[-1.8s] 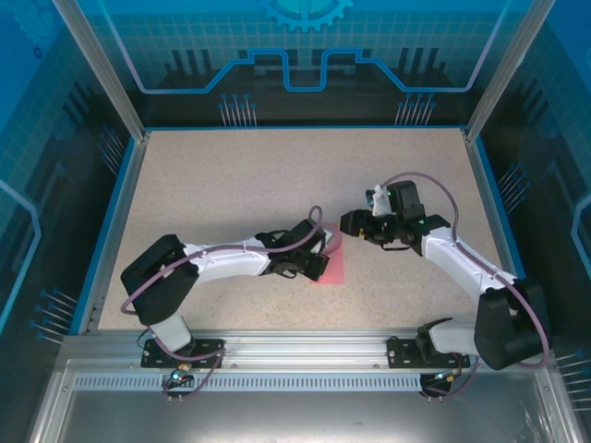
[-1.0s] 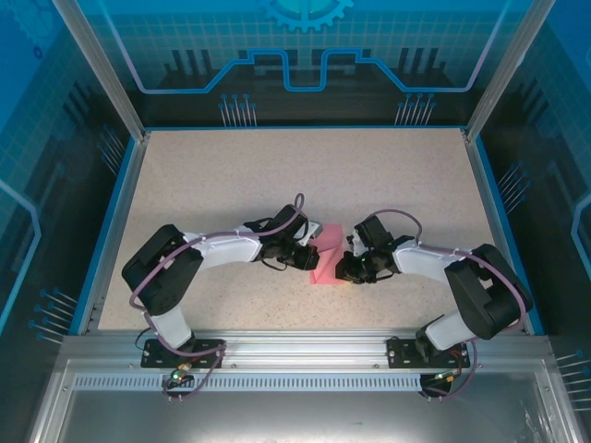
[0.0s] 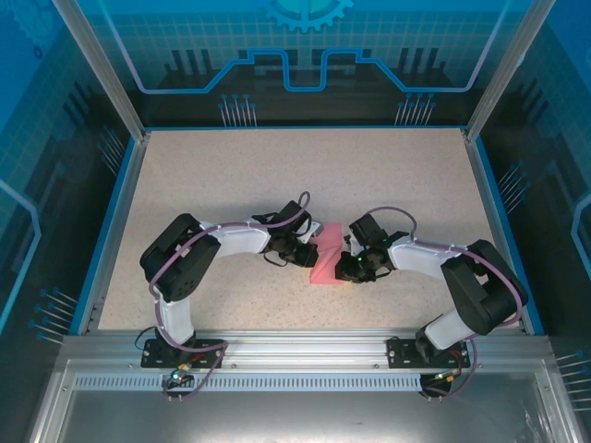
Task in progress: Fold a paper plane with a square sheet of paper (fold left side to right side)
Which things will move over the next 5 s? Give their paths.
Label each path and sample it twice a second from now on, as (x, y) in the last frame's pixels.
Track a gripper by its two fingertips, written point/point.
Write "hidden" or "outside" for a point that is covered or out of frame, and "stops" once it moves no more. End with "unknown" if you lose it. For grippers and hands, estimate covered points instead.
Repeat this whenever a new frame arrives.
robot's left gripper: (313, 262)/(314, 263) (313, 262)/(314, 262) (313, 262)/(315, 262) (315, 261)/(316, 262) (315, 262)/(317, 263) (316, 262)/(318, 263) (310, 258)/(316, 260) (320, 274)/(326, 276) (319, 276)/(325, 278) (317, 277)/(323, 278) (317, 280)/(323, 282)
robot's right gripper: (337, 278)/(340, 278) (337, 278)/(340, 278) (333, 260)/(335, 260) (322, 250)/(324, 251) (324, 254)/(326, 255) (328, 258)/(330, 259) stops

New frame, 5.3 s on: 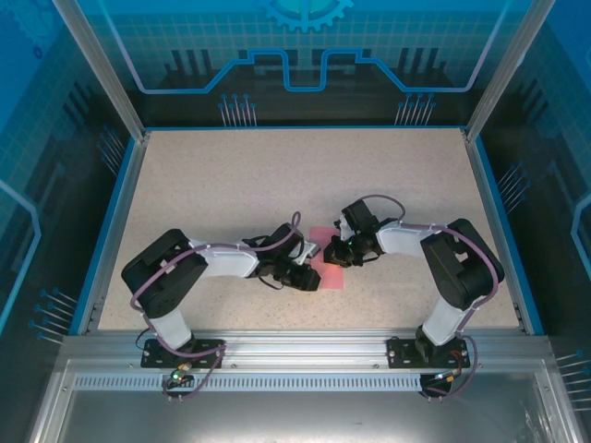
robot's left gripper: (312, 286)/(318, 287) (311, 280)/(317, 281) (312, 283)/(318, 284) (312, 283)/(317, 284) (311, 283)/(316, 284) (311, 283)/(316, 284) (312, 281)/(317, 282) (313, 281)/(318, 282) (313, 280)/(318, 282) (324, 274)/(328, 275) (320, 278)/(322, 278)
robot's right gripper: (325, 261)/(327, 262) (325, 261)/(327, 262) (325, 256)/(327, 257) (324, 267)/(325, 267) (324, 271)/(324, 272) (332, 263)/(333, 263) (347, 254)/(348, 254) (334, 256)/(335, 256) (334, 263)/(335, 263) stops

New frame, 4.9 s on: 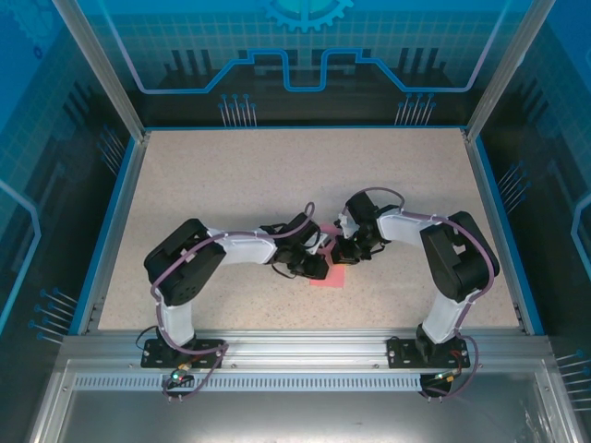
pink paper sheet: (328, 256) (328, 256) (328, 256) (328, 255) (330, 246) (333, 225) (336, 204) (322, 184) (315, 188) (310, 200) (296, 221)
robot's left gripper: (322, 276)/(324, 277) (307, 286)/(309, 287) (304, 264)/(313, 263) (316, 259)/(319, 259) (316, 253)/(317, 253) (312, 254)/(314, 254) (269, 220)/(285, 215) (292, 210)/(298, 214) (303, 212)/(304, 213) (298, 219)/(298, 219) (282, 242)/(282, 242)
robot's right gripper: (334, 263)/(335, 263) (334, 262)/(336, 262) (345, 247)/(360, 249) (344, 254)/(361, 257) (333, 252)/(349, 257) (325, 253)/(327, 255) (335, 217)/(335, 217) (318, 198)/(318, 197) (312, 202)/(312, 201) (340, 208)/(354, 206) (386, 233)/(421, 232)

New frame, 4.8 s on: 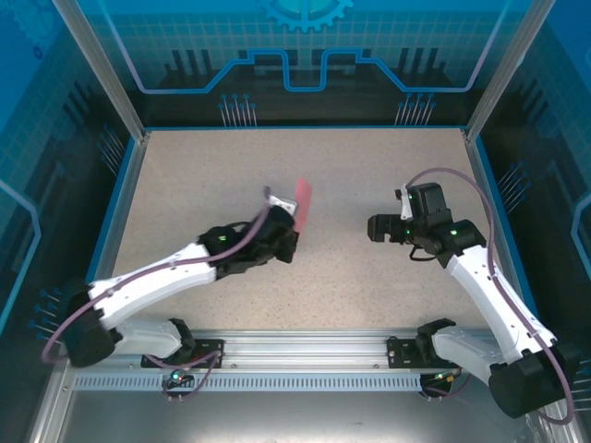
pink paper sheet: (299, 211) (291, 234) (290, 250) (296, 254) (299, 253) (299, 253) (299, 253) (299, 253) (300, 253) (304, 254) (307, 255)
robot's left gripper: (290, 235)/(290, 235) (283, 249)/(283, 249) (293, 267)/(293, 267) (303, 269)/(308, 272) (311, 258)/(326, 263) (271, 254)/(288, 251) (272, 257)/(288, 251) (278, 262)/(291, 257) (284, 261)/(290, 259) (290, 262)/(290, 262) (293, 263)/(293, 263)
robot's right gripper: (374, 226)/(407, 226) (392, 233)/(428, 232) (395, 234)/(432, 233) (390, 240)/(425, 239) (379, 240)/(411, 240) (315, 243)/(340, 244) (295, 228)/(316, 230) (298, 232)/(317, 233) (298, 233)/(317, 233) (309, 235)/(332, 229) (308, 293)/(325, 269)

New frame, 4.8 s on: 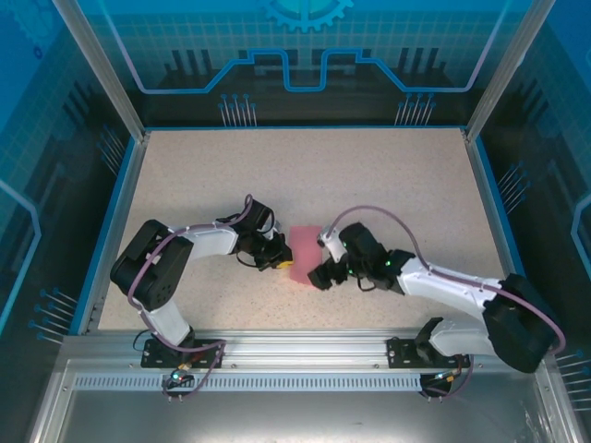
robot's left gripper: (292, 263)/(292, 263) (294, 263)/(294, 263) (294, 263)/(294, 263) (285, 262)/(291, 258) (297, 239)/(298, 238) (307, 244)/(308, 244) stops
robot's right gripper: (312, 272)/(331, 254) (298, 296)/(313, 269) (294, 281)/(300, 270) (299, 273)/(299, 273) (300, 275)/(300, 275) (302, 274)/(302, 274) (313, 263)/(313, 263) (319, 264)/(319, 264) stops

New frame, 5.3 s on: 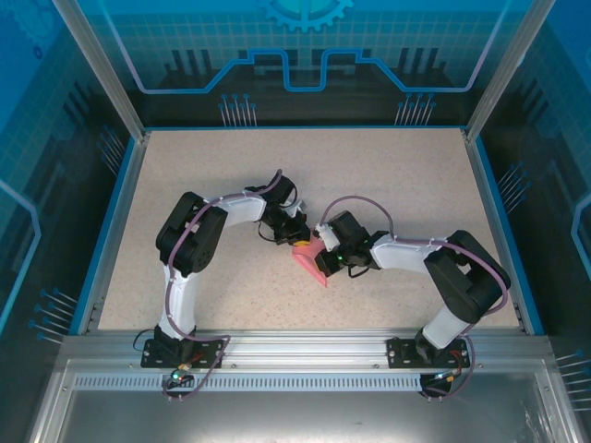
robot's left gripper: (308, 244)/(308, 244) (308, 244)/(308, 244) (309, 244)/(309, 244) (308, 244)/(309, 244) (300, 237)/(304, 236) (309, 255)/(311, 254) (308, 260)/(309, 260) stops
robot's right gripper: (318, 263)/(318, 263) (318, 262)/(318, 262) (318, 263)/(318, 263) (318, 263)/(318, 263) (318, 263)/(318, 263) (318, 264)/(318, 264) (318, 264)/(318, 264) (317, 264)/(319, 263) (317, 262)/(323, 260) (310, 278)/(316, 278) (312, 281)/(317, 280)

